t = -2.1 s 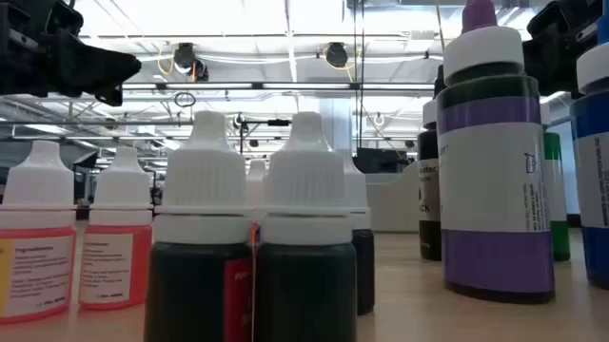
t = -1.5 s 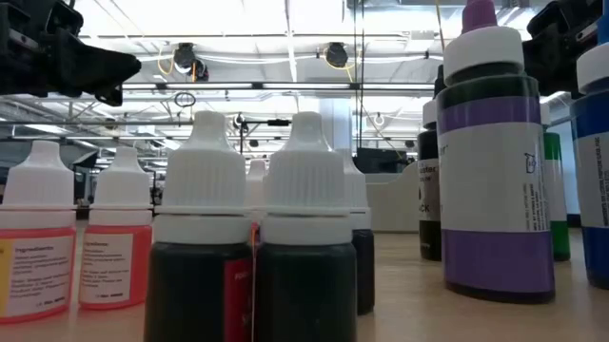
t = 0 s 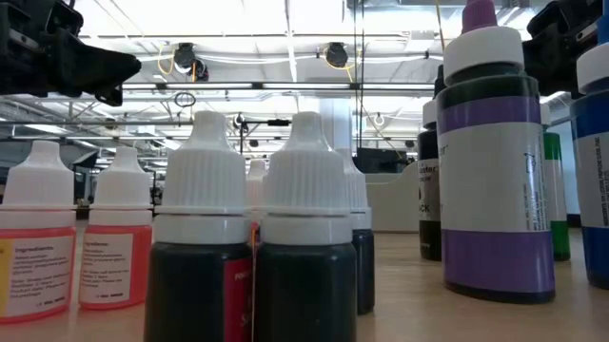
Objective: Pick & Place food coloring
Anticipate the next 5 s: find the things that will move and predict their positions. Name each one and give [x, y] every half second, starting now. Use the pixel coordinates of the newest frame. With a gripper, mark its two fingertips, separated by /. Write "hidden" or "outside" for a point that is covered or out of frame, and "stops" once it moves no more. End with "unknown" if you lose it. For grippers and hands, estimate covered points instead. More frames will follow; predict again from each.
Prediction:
robot's left gripper: [142, 65]/[136, 61] [142, 65]/[136, 61] [142, 65]/[136, 61] [142, 59]/[136, 56] [142, 57]/[136, 52] [149, 114]/[144, 112] [152, 105]/[147, 103] stops
robot's right gripper: [483, 80]/[483, 80] [483, 80]/[483, 80] [483, 80]/[483, 80] [482, 68]/[482, 68] [481, 79]/[481, 79] [455, 75]/[455, 75] outside [487, 55]/[483, 56] [544, 38]/[499, 59] [548, 46]/[495, 71] [534, 84]/[485, 106]

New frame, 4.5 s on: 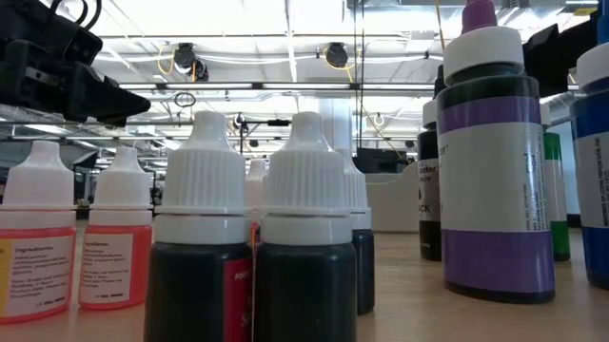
green food coloring bottle: [545, 171] [545, 171] [545, 171] [545, 171] [545, 171] [545, 171] [542, 164] [525, 128] [491, 83] [391, 18] [304, 35]
robot's right gripper: [548, 46]/[495, 71] [534, 84]/[485, 106] [531, 107]/[483, 127] [544, 96]/[488, 122] [547, 105]/[488, 128] [537, 116]/[482, 135] [533, 119]/[480, 136] [515, 115]/[490, 122] [490, 39]/[469, 52] outside [296, 13]/[298, 20]

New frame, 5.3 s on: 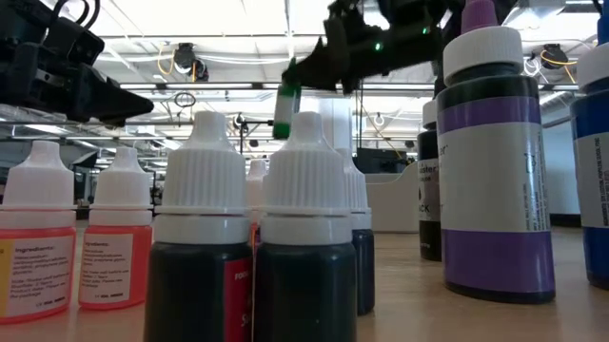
green food coloring bottle: [287, 100] [285, 125] [294, 128] hidden hidden hidden hidden hidden hidden hidden hidden
robot's right gripper: [283, 81]/[287, 84] [281, 104]/[285, 108] [290, 107]/[295, 109] [300, 116]/[305, 119] [298, 140]/[303, 142] [294, 164]/[299, 165] [294, 176]/[300, 177] [292, 172]/[299, 174] [292, 141]/[301, 144] [344, 5]/[338, 22] [411, 34]/[388, 54]

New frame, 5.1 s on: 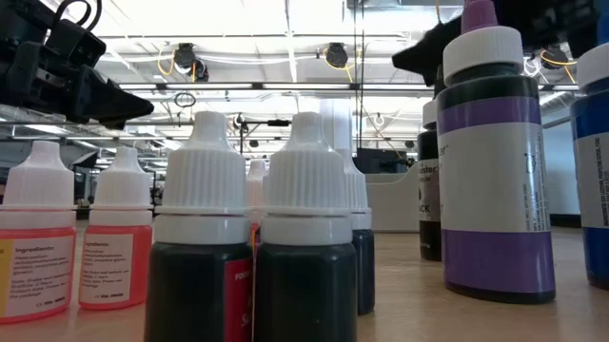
black food coloring bottle: [442, 166] [442, 166] [444, 166] [447, 165] [448, 165] [448, 165] [443, 164] [420, 95] [331, 8] [316, 61] [300, 114]
robot's right gripper: [418, 44]/[394, 62] [427, 39]/[396, 64] [426, 64]/[388, 89] [437, 19]/[383, 64] [463, 55]/[397, 95] [464, 109]/[394, 139] [438, 111]/[395, 132] [409, 39]/[388, 56] outside [287, 81]/[290, 86] [285, 116]/[288, 120]

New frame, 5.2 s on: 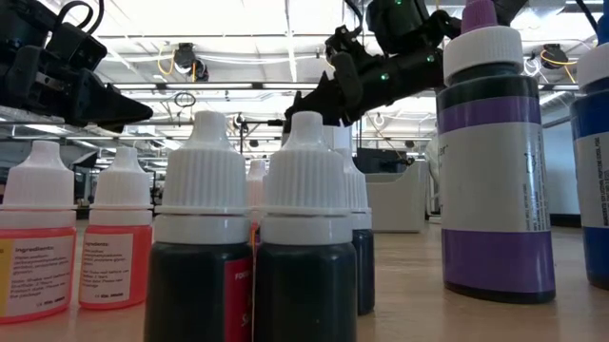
black food coloring bottle: [294, 136] [303, 145] [310, 152] hidden hidden hidden hidden hidden hidden hidden hidden
robot's right gripper: [285, 118]/[289, 122] [284, 134]/[287, 136] [281, 158]/[285, 160] [283, 163]/[287, 164] [285, 166]/[289, 167] [284, 163]/[287, 164] [283, 163]/[287, 165] [276, 175]/[280, 176] [275, 166]/[283, 169] [286, 126]/[292, 132] [327, 72]/[322, 81]

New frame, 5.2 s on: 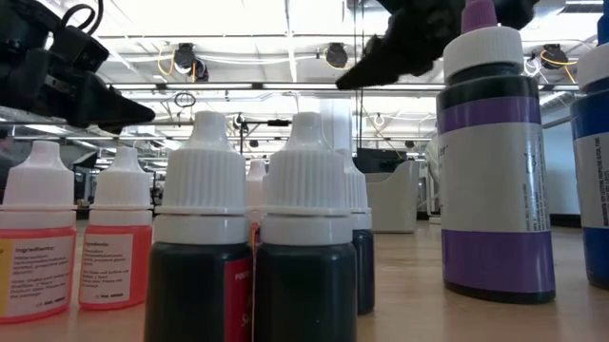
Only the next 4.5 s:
robot's left gripper: [157, 117]/[154, 115] [172, 130]/[172, 130] [195, 152]/[195, 152] [220, 175]/[220, 175] [247, 188]/[247, 188] [250, 189]/[250, 190] [250, 189]/[250, 190] [250, 190]/[250, 190] [246, 195]/[246, 195] [246, 195]/[246, 195]
robot's right gripper: [343, 83]/[339, 87] [359, 109]/[359, 109] [366, 120]/[366, 120] [379, 155]/[379, 155] [395, 189]/[395, 189] [400, 192]/[400, 192] [398, 174]/[398, 174] [459, 145]/[459, 145] [468, 161]/[468, 161] [446, 188]/[446, 188]

